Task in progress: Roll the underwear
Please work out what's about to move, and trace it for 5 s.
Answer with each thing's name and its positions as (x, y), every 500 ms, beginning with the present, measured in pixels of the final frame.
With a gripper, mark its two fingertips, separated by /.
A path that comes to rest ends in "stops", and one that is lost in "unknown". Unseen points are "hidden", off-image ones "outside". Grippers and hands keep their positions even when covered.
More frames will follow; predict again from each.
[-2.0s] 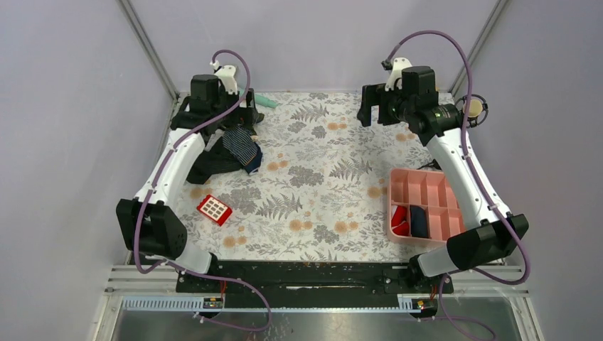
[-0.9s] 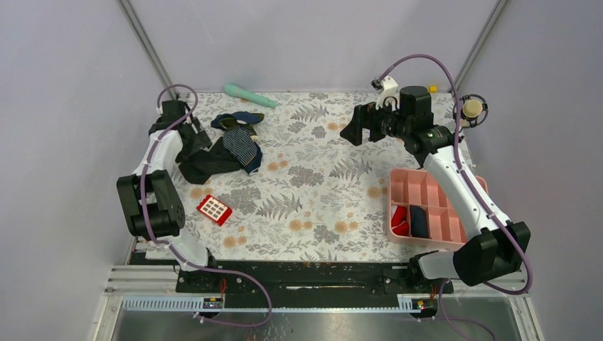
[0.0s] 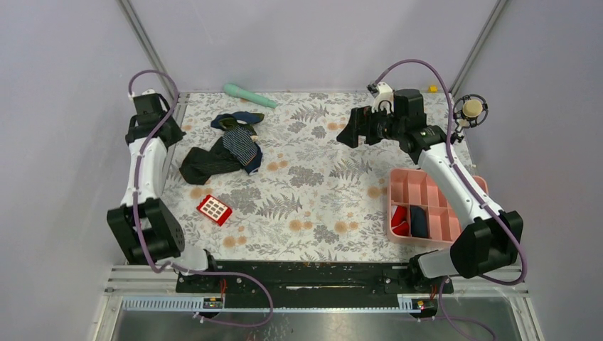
black pinstriped underwear: (211, 162) (211, 162) (211, 162) (211, 162) (212, 161) (212, 156) (240, 187) (286, 178) stops
robot's left gripper: (177, 138)/(177, 138) (175, 176)/(192, 164) (178, 170)/(181, 168) (168, 178)/(184, 164) (185, 173)/(187, 171) (193, 146)/(193, 146) (242, 155)/(243, 154) (293, 129)/(306, 125) (253, 136)/(260, 132) (228, 143)/(236, 136) (232, 153)/(239, 146)
robot's right gripper: (337, 138)/(356, 132) (336, 137)/(355, 131) (337, 139)/(356, 133) (335, 138)/(354, 133) (335, 140)/(354, 135) (336, 141)/(355, 136) (338, 144)/(357, 138) (342, 150)/(363, 145) (334, 145)/(348, 142) (285, 153)/(296, 148) (286, 160)/(294, 156)

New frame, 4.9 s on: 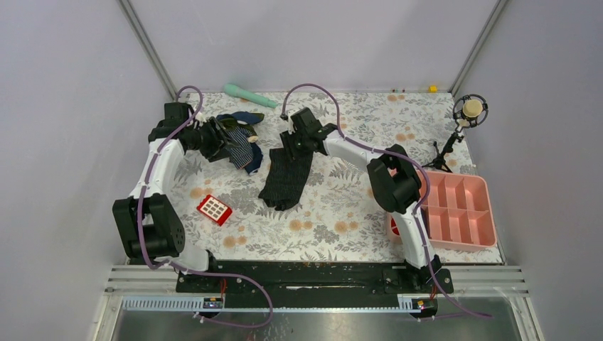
black pinstriped underwear: (286, 178) (286, 178) (285, 180) (294, 180) (295, 180) (295, 176) (294, 166) (308, 152) (302, 151) (292, 157) (290, 168)
robot's left gripper: (232, 154)/(239, 146) (233, 152)/(241, 143) (246, 144)/(253, 136) (269, 150)/(276, 146) (275, 149)/(279, 147) (278, 150)/(280, 149) (283, 145)/(283, 145) (316, 116)/(316, 116) (269, 123)/(270, 123) (251, 144)/(251, 144) (253, 144)/(253, 144)
robot's right gripper: (286, 159)/(295, 156) (286, 167)/(293, 164) (290, 164)/(290, 164) (319, 163)/(320, 163) (322, 168)/(326, 166) (321, 168)/(327, 166) (321, 163)/(327, 160) (339, 155)/(347, 154) (336, 154)/(348, 153) (314, 146)/(331, 146) (303, 171)/(304, 171)

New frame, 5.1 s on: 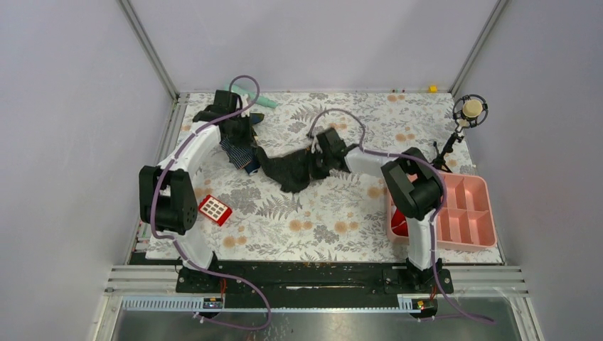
black pinstriped underwear: (289, 170) (291, 194) (290, 209) (293, 202) (299, 186) (306, 159) (316, 188) (310, 204) (317, 194) stops
robot's left gripper: (256, 146)/(256, 146) (256, 175)/(256, 175) (256, 175)/(256, 175) (253, 175)/(254, 175) (247, 144)/(247, 144) (258, 131)/(258, 131) (260, 153)/(260, 154) (274, 156)/(274, 156) (275, 153)/(275, 153) (265, 152)/(273, 151) (271, 159)/(273, 158)
robot's right gripper: (302, 181)/(302, 181) (315, 182)/(326, 179) (329, 204)/(344, 204) (325, 203)/(328, 203) (336, 157)/(336, 157) (355, 146)/(356, 146) (374, 178)/(375, 178) (360, 177)/(361, 177) (350, 152)/(351, 152) (346, 146)/(358, 144) (340, 159)/(349, 158)

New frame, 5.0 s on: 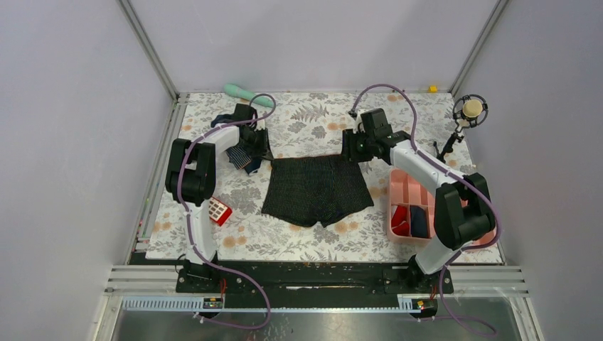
black pinstriped underwear: (317, 189) (317, 193) (313, 192) (311, 192) (311, 192) (310, 193) (308, 195) stops
robot's left gripper: (271, 159)/(273, 158) (270, 169)/(271, 169) (265, 175)/(265, 175) (263, 175)/(264, 175) (263, 175)/(263, 175) (262, 176)/(262, 175) (249, 160)/(249, 160) (268, 142)/(268, 142) (287, 147)/(287, 147) (291, 145)/(291, 145) (301, 151)/(301, 151)
robot's right gripper: (339, 160)/(349, 158) (285, 193)/(289, 186) (261, 227)/(262, 220) (258, 226)/(259, 216) (261, 227)/(262, 218) (262, 222)/(262, 222) (246, 218)/(246, 218) (262, 201)/(262, 201) (294, 205)/(294, 205) (309, 197)/(309, 197) (319, 201)/(319, 201)

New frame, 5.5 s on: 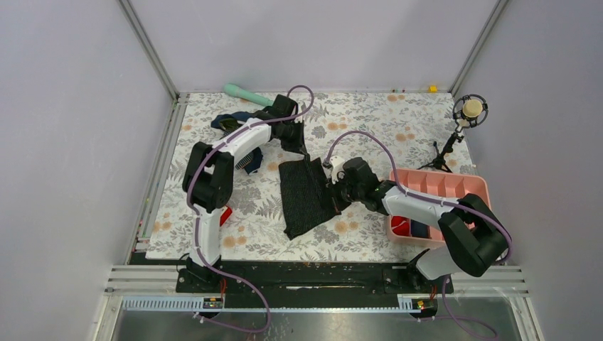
black pinstriped underwear: (307, 197) (308, 197) (308, 196) (309, 196) (310, 196) (310, 197) (310, 197) (311, 196) (311, 195) (312, 191) (316, 180)
robot's left gripper: (305, 153)/(306, 153) (309, 154)/(310, 154) (314, 155)/(314, 155) (314, 130)/(327, 130) (286, 147)/(286, 147) (298, 188)/(298, 188) (301, 214)/(301, 214) (297, 225)/(297, 225) (285, 166)/(294, 166) (283, 170)/(288, 170) (308, 145)/(318, 148)
robot's right gripper: (323, 204)/(323, 204) (328, 207)/(328, 207) (330, 208)/(330, 208) (337, 194)/(347, 191) (320, 162)/(320, 162) (317, 166)/(317, 166) (319, 165)/(319, 165) (318, 166)/(318, 166) (320, 144)/(322, 144) (334, 137)/(337, 137) (343, 148)/(347, 149)

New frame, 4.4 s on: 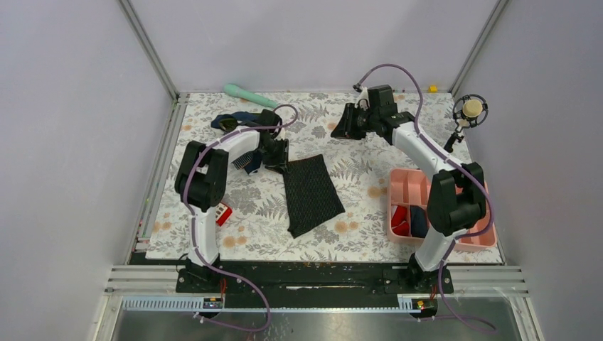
black pinstriped underwear: (311, 194) (315, 183) (318, 175) (318, 175) (313, 168) (314, 165) (317, 164) (317, 168) (315, 176) stops
robot's left gripper: (282, 172)/(288, 171) (301, 152)/(306, 153) (294, 133)/(303, 135) (290, 181)/(290, 181) (283, 168)/(283, 168) (279, 147)/(287, 149) (298, 172)/(298, 172) (294, 186)/(294, 186) (282, 195)/(283, 195) (275, 164)/(284, 168) (259, 162)/(268, 164)
robot's right gripper: (331, 135)/(335, 136) (340, 146)/(343, 147) (344, 153)/(347, 154) (336, 156)/(337, 156) (341, 166)/(341, 166) (337, 147)/(339, 147) (349, 154)/(349, 154) (348, 171)/(348, 171) (345, 188)/(345, 188) (341, 179)/(343, 170) (348, 199)/(345, 191)

